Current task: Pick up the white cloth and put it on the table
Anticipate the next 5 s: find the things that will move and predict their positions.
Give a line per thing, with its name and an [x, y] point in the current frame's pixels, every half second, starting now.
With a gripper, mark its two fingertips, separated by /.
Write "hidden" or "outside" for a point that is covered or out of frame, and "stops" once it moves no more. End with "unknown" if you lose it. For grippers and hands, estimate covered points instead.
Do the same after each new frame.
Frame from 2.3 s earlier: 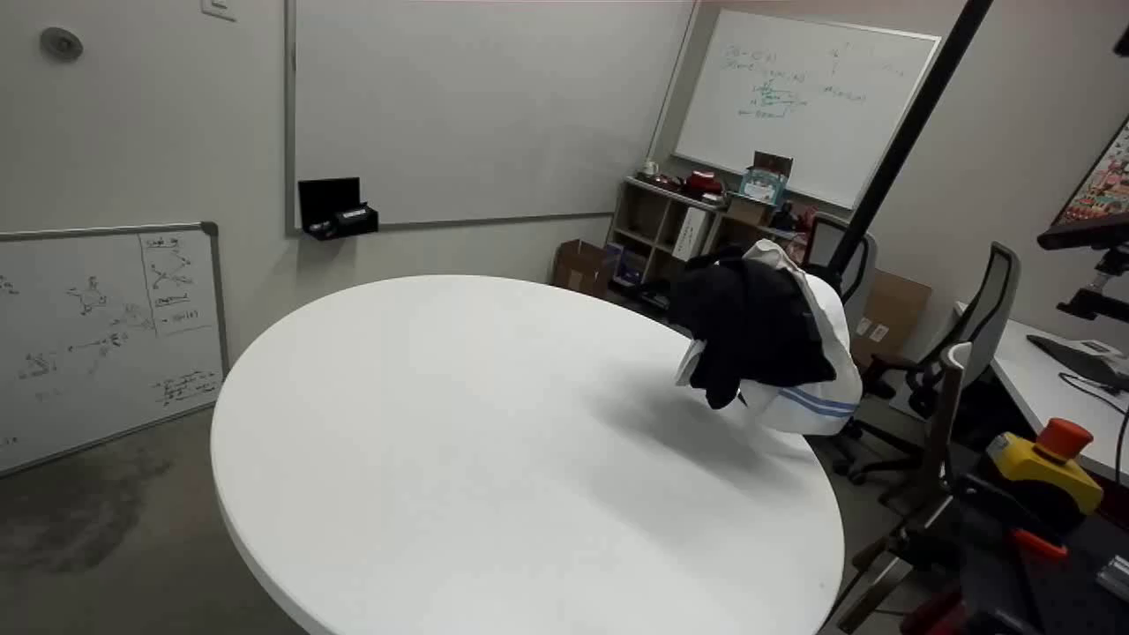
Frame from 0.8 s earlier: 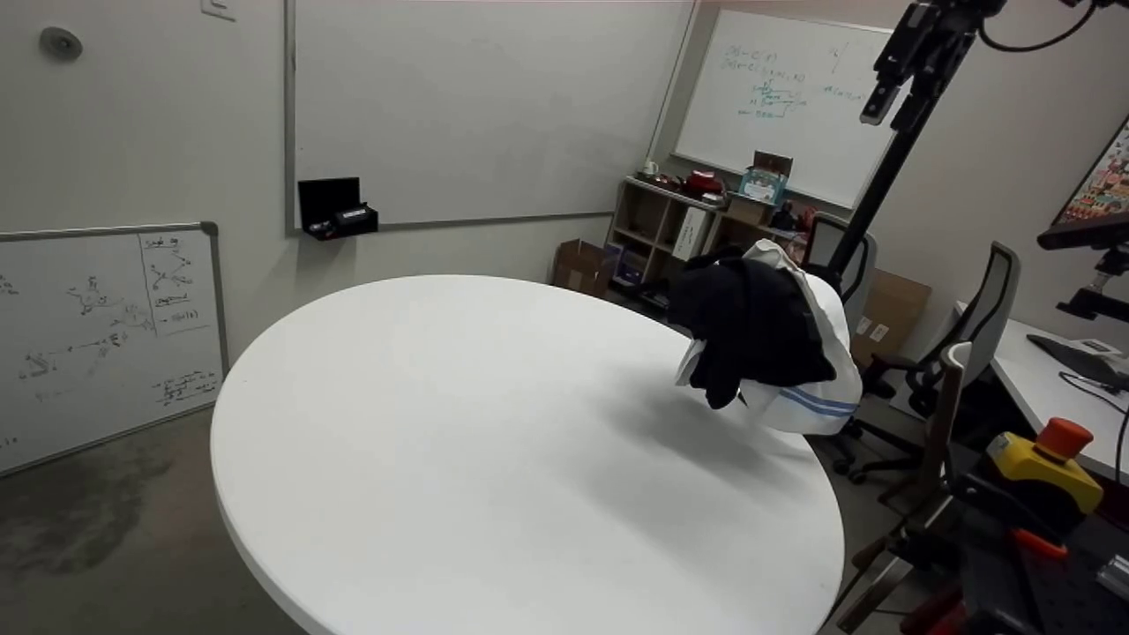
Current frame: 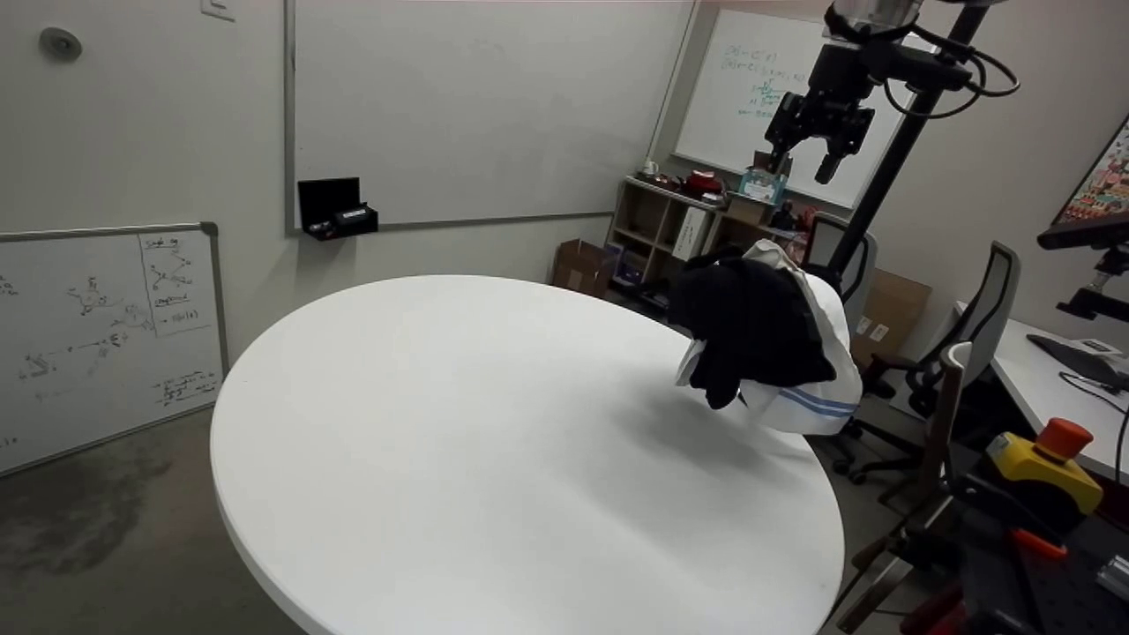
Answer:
white cloth with blue stripes: [787, 346] [787, 346] [787, 346] [787, 346] [787, 346] [786, 345] [780, 333] [777, 313] [780, 286] [776, 251] [776, 221]
black garment: [746, 325] [746, 325] [746, 325] [746, 325] [746, 325] [746, 325] [744, 322] [740, 312] [734, 302] [729, 310] [732, 322]
gripper: [819, 182]/[773, 178] [804, 210]/[755, 208] [799, 235]/[750, 236] [800, 249]/[752, 251] [784, 263]/[761, 265] [774, 262]/[771, 262] [773, 239]/[771, 239] [780, 203]/[777, 202] [778, 158]/[775, 157] [779, 106]/[777, 105] [786, 59]/[784, 57]

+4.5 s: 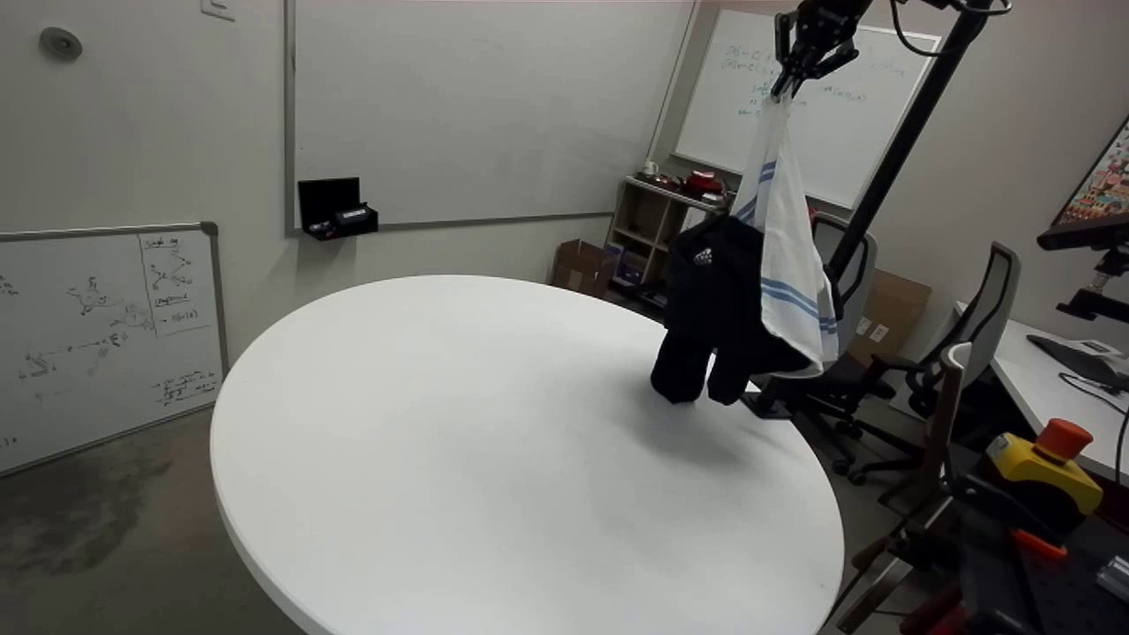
white cloth with blue stripes: [776, 249] [776, 219] [776, 189] [774, 150] [774, 118] [750, 86] [677, 101] [699, 188] [759, 325] [766, 413] [704, 550]
black garment: [729, 310] [732, 323] [736, 335] [727, 341] stops
gripper: [780, 103]/[777, 102] [787, 55]/[784, 54] [800, 2]/outside outside outside outside outside outside [875, 46]/[874, 43] [865, 173]/[864, 173] [867, 194]/[867, 203]

